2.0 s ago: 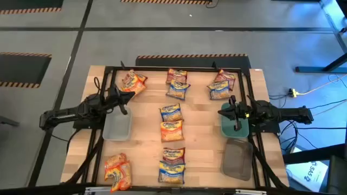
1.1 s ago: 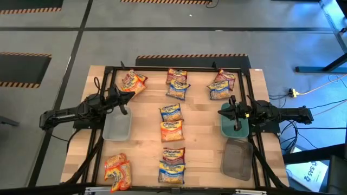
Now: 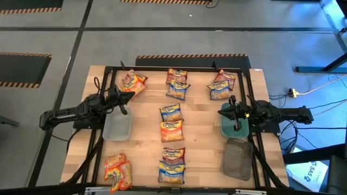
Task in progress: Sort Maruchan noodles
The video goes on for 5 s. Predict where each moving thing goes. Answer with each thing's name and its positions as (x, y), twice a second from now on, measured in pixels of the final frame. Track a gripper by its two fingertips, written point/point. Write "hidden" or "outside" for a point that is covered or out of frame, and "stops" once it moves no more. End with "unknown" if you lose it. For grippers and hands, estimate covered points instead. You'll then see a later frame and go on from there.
robot's left gripper: (135, 93)/(135, 93) (135, 93)/(135, 93) (135, 92)/(135, 93) (133, 90)/(133, 90) (129, 89)/(130, 90) (137, 94)/(137, 95) (138, 96)/(138, 96) (138, 99)/(138, 100) stops
robot's right gripper: (218, 113)/(218, 113) (218, 113)/(218, 113) (218, 110)/(218, 110) (219, 103)/(219, 103) (219, 101)/(219, 101) (216, 97)/(216, 97) (202, 99)/(202, 99) (184, 112)/(184, 112) (191, 106)/(191, 106) (191, 110)/(191, 110) (177, 127)/(177, 120)

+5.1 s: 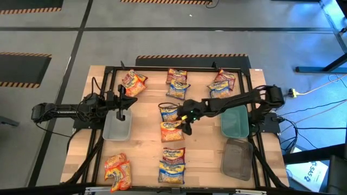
orange Maruchan noodle packet: (172, 131) (172, 131) (172, 133) (172, 133) (174, 129) (178, 121) (191, 111) (212, 104) (226, 103) (235, 106) (233, 107)
robot's right gripper: (175, 128)/(176, 120) (170, 130)/(172, 121) (171, 131)/(173, 124) (172, 130)/(172, 130) (172, 126)/(172, 126) (177, 120)/(177, 120) (192, 108)/(192, 108) (216, 100)/(216, 100) (232, 102)/(232, 102) (236, 104)/(236, 104) (234, 105)/(234, 105)

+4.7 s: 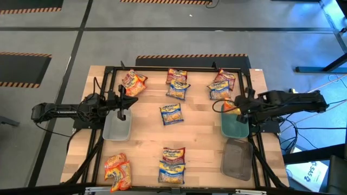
robot's left gripper: (138, 99)/(138, 99) (139, 98)/(139, 99) (139, 98)/(139, 99) (139, 98)/(139, 99) (139, 98)/(139, 99) (139, 98)/(139, 99) (139, 101)/(139, 102) (142, 104)/(142, 105) (155, 96)/(155, 96) (145, 75)/(148, 79) (140, 66)/(145, 71)
robot's right gripper: (235, 105)/(235, 105) (233, 105)/(233, 105) (232, 105)/(232, 105) (231, 105)/(231, 105) (231, 107)/(232, 104) (228, 108)/(230, 102) (201, 110)/(203, 105) (179, 120)/(179, 114) (178, 129)/(176, 122) (181, 128)/(179, 122) (182, 128)/(180, 122)

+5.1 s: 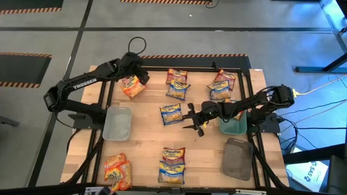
orange Maruchan noodle packet: (133, 87) (133, 87) (133, 87) (133, 87) (133, 88) (135, 90) (137, 92) (145, 95) (156, 103) (164, 104) (170, 106)
robot's left gripper: (141, 66)/(146, 71) (148, 71)/(152, 76) (133, 75)/(139, 79) (129, 80)/(135, 84) (130, 84)/(136, 88) (133, 86)/(134, 87) (136, 89)/(136, 89) (144, 94)/(144, 94) (157, 103)/(157, 103) (166, 104)/(166, 104) (168, 105)/(168, 105)
robot's right gripper: (182, 128)/(180, 121) (182, 126)/(180, 120) (182, 126)/(180, 120) (182, 126)/(180, 120) (182, 127)/(180, 120) (182, 127)/(180, 120) (182, 126)/(180, 119) (180, 121)/(179, 115) (176, 116)/(179, 106) (175, 116)/(177, 106) (169, 115)/(172, 106)

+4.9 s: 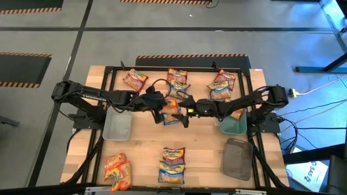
orange Maruchan noodle packet: (170, 106) (170, 105) (169, 107) (173, 105) (178, 101) (176, 103) (174, 106) (173, 108) (175, 110) (173, 111) (172, 111)
robot's left gripper: (168, 104)/(168, 104) (168, 105)/(168, 105) (167, 101)/(169, 106) (156, 94)/(159, 103) (160, 98)/(162, 106) (171, 102)/(171, 113) (173, 104)/(172, 114) (172, 108)/(172, 114) stops
robot's right gripper: (171, 115)/(174, 106) (167, 113)/(169, 107) (168, 113)/(169, 109) (173, 112)/(173, 108) (178, 107)/(179, 102) (174, 111)/(174, 106) (171, 113)/(171, 108) (170, 115)/(170, 110) (181, 116)/(180, 106) (180, 114)/(180, 105) (172, 120)/(173, 107)

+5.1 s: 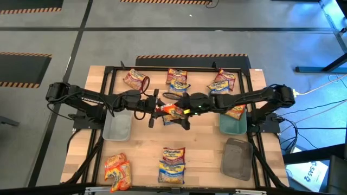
orange Maruchan noodle packet: (172, 111) (171, 111) (172, 109) (200, 110) (228, 110) (235, 115) (235, 116) (234, 112) (233, 108) stops
robot's left gripper: (172, 109)/(171, 113) (172, 108)/(171, 113) (171, 108)/(170, 115) (165, 109)/(163, 116) stops
robot's right gripper: (170, 121)/(172, 107) (171, 117)/(171, 111) (174, 115)/(174, 112) (201, 113)/(202, 110) (230, 113)/(231, 110) (236, 121)/(237, 118) (234, 122)/(235, 119) (234, 115)/(235, 112) (232, 113)/(234, 107) (235, 111)/(237, 103) (233, 107)/(235, 101)

